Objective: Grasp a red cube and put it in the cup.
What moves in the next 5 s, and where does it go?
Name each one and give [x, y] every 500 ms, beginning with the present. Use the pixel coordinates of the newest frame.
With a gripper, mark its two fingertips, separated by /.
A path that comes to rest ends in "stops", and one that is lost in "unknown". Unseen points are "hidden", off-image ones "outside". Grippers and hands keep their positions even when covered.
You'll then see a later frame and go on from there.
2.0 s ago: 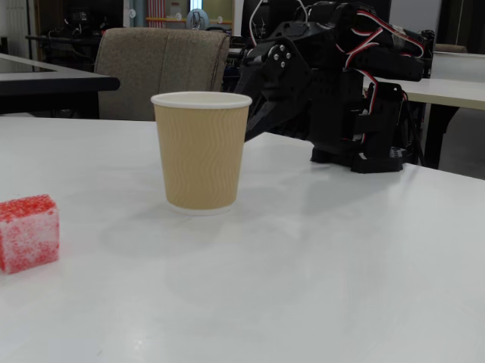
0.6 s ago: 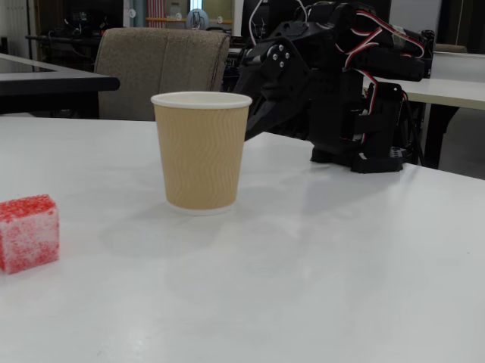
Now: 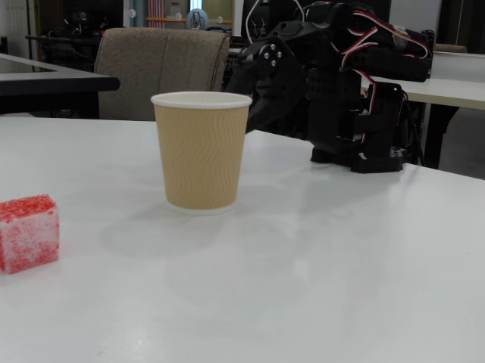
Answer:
tan paper cup: [201, 151] [201, 151] [201, 151] [201, 151] [201, 151] [203, 154] [205, 155] [205, 155] [216, 157] [229, 159] [233, 160]
gripper: [222, 151]/[222, 151] [203, 136]/[203, 135] [186, 102]/[186, 102] [190, 108]/[190, 108] [161, 93]/[161, 93] [133, 109]/[133, 109] [103, 131]/[103, 131] [56, 162]/[56, 162] [51, 158]/[51, 158] [70, 166]/[70, 166] [82, 173]/[82, 173]

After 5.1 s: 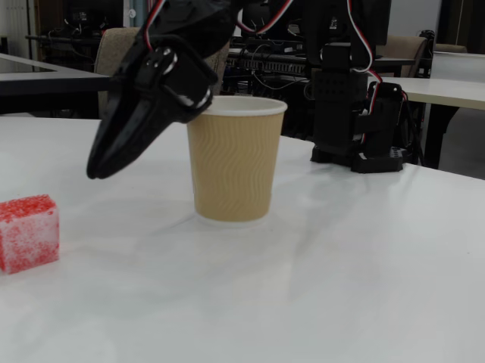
gripper: [81, 170]/[81, 170] [59, 171]/[59, 171] [22, 195]/[39, 204] [12, 187]/[54, 213] [19, 194]/[61, 220] [17, 186]/[59, 211] [13, 173]/[54, 198] outside/[20, 172] outside/[12, 198] outside/[9, 213] outside/[29, 232]

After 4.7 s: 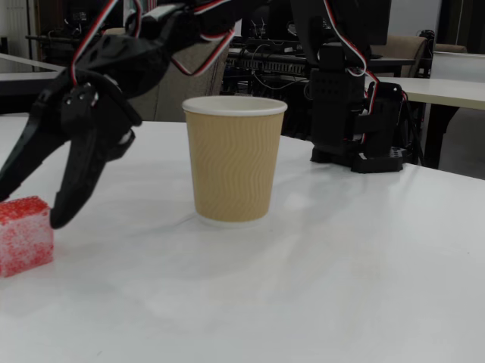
red cube: [20, 236] [20, 236] [20, 236] [20, 236] [16, 234] [10, 222] [4, 173] [10, 126] [60, 86] [109, 61] [157, 47]
gripper: outside/[18, 222] outside/[30, 233] outside/[38, 253] outside/[24, 253] outside/[12, 254] outside outside outside [45, 82]/[60, 86] [98, 58]/[115, 61] [137, 48]/[156, 50]

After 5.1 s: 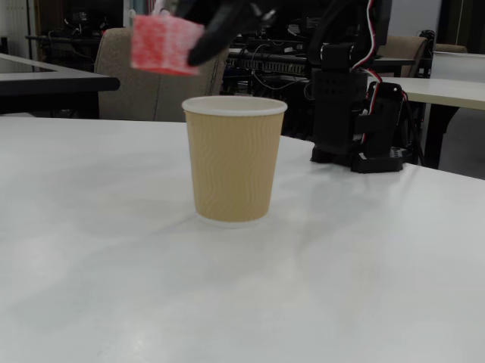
red cube: [167, 45] [188, 45] [209, 45] [215, 38] [222, 36] [229, 36] [237, 37] [244, 39] [252, 42] [244, 45] [238, 46]
gripper: [151, 50]/[170, 52] [183, 46]/[204, 48] [194, 48]/[216, 50] [206, 41]/[228, 42] [203, 39]/[223, 40] [206, 40]/[226, 42] [221, 44]/[242, 46] [235, 47]/[259, 49] [238, 48]/[262, 49] [222, 51]/[243, 53] [223, 51]/[245, 53]

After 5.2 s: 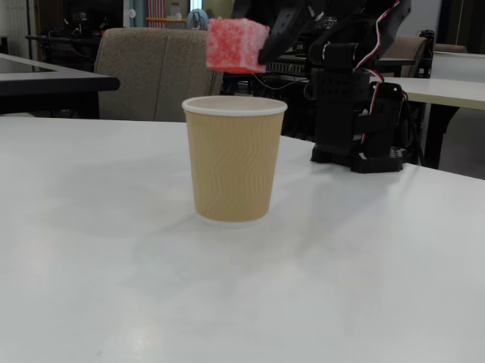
gripper: [221, 51]/[244, 53] [220, 47]/[263, 50] [205, 25]/[242, 26] [180, 16]/[198, 12] [180, 51]/[180, 51] [193, 86]/[193, 86] [224, 111]/[224, 111] [253, 142]/[253, 142] [245, 160]/[245, 160] [254, 170]/[254, 170] [238, 158]/[238, 158]

